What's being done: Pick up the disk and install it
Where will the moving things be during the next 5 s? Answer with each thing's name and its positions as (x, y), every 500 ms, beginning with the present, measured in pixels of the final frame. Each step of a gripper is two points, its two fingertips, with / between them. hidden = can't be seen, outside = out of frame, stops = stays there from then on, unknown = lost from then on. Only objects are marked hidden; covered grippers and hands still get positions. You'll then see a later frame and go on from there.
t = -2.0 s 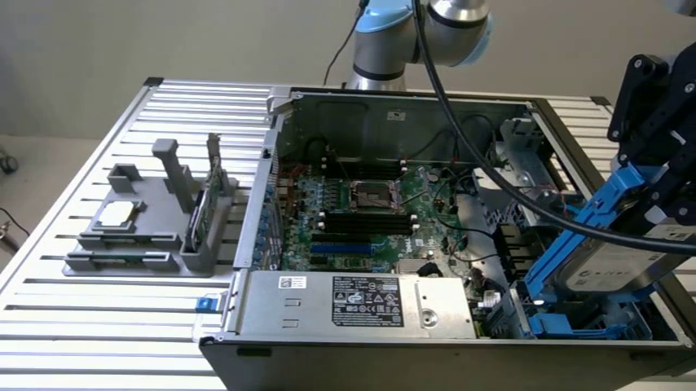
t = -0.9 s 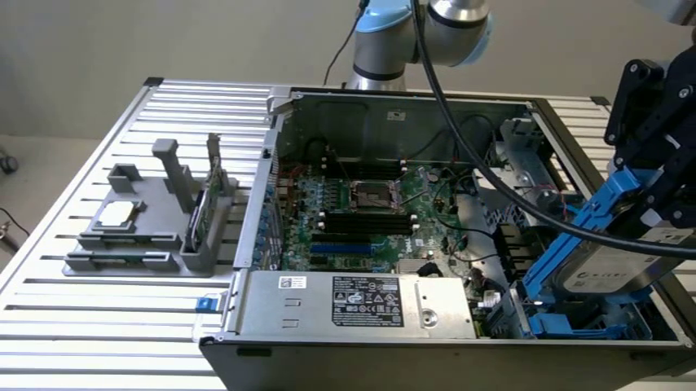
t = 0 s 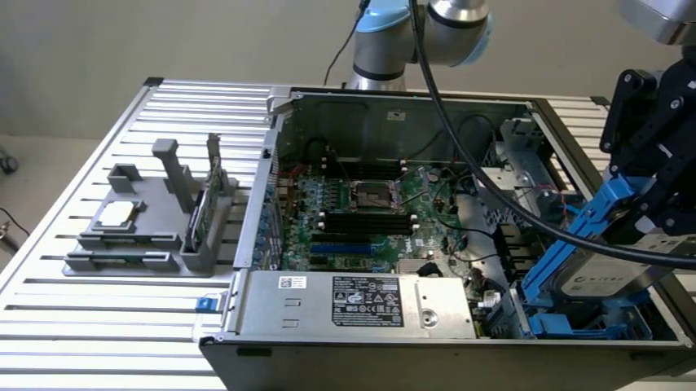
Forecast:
hard disk in blue caddy: (618, 247) (616, 248) (614, 250) (612, 252) (611, 253) (609, 255) stops
gripper: (597, 220)/(611, 244) (596, 222)/(610, 245) (594, 223)/(608, 246) (593, 225)/(606, 248) (591, 226)/(605, 249) (590, 227)/(603, 251) (589, 228)/(602, 251) (588, 229)/(601, 252) (586, 226)/(599, 249) stops

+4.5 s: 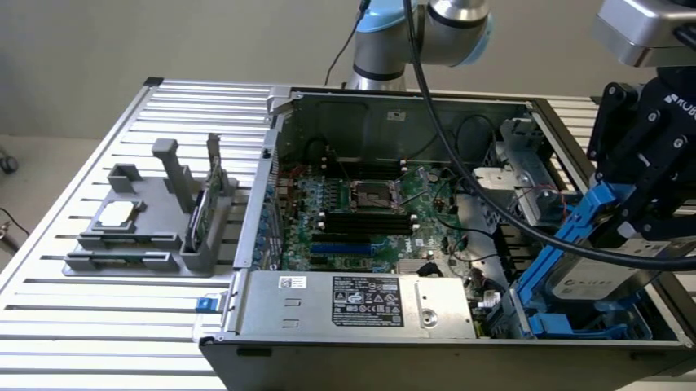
hard disk in blue caddy: (606, 254) (605, 256) (603, 257) (602, 259) (600, 261) (589, 275) (572, 297) (565, 306) stops
gripper: (584, 225)/(597, 247) (584, 225)/(597, 248) (583, 226)/(595, 249) (581, 228)/(594, 251) (579, 231)/(591, 253) (577, 232)/(590, 256) (574, 231)/(590, 261) (573, 232)/(589, 262) (572, 231)/(588, 260) (571, 228)/(586, 257) (570, 224)/(585, 252)

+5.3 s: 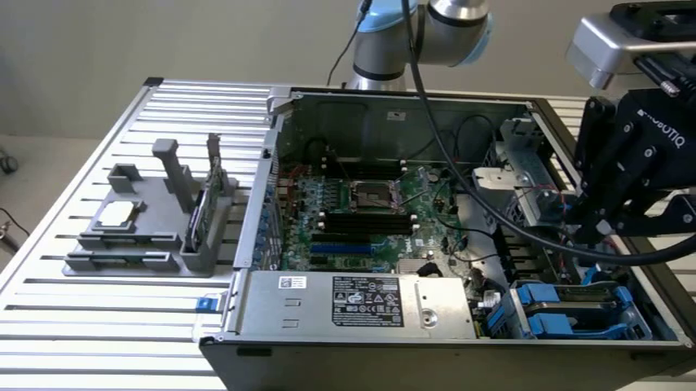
gripper: (571, 226)/(582, 246) (577, 226)/(584, 239) (585, 224)/(593, 238) (596, 224)/(605, 238) (599, 225)/(606, 239) (598, 227)/(605, 240) (597, 228)/(602, 242) (596, 230)/(599, 243) (594, 232)/(596, 245) stops

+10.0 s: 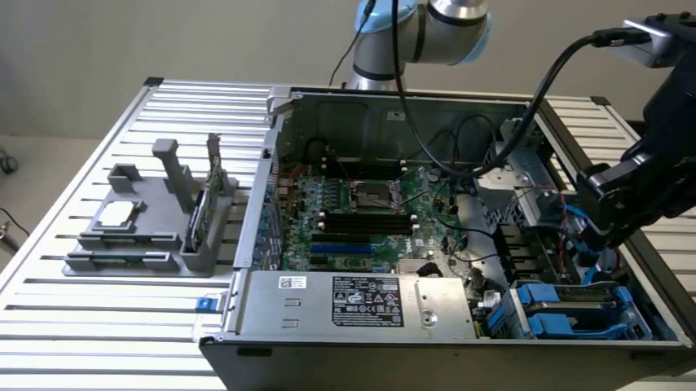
gripper: (601, 244)/(587, 247) (602, 243)/(588, 245) (606, 240)/(593, 242) (616, 237)/(602, 239) (621, 235)/(607, 237) stops

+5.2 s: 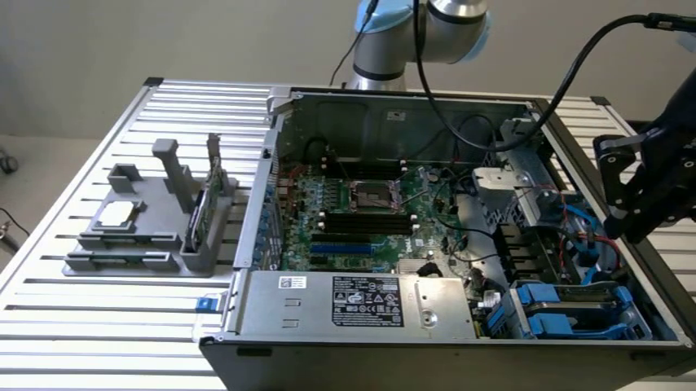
gripper: (624, 239)/(607, 235) (625, 241)/(608, 237) (628, 246)/(611, 242) (630, 249)/(612, 245) (629, 248)/(612, 243) (631, 250)/(614, 246) (634, 254)/(617, 249) (637, 258)/(619, 253) (639, 262)/(622, 257) (641, 265)/(624, 259) (642, 268)/(624, 261)

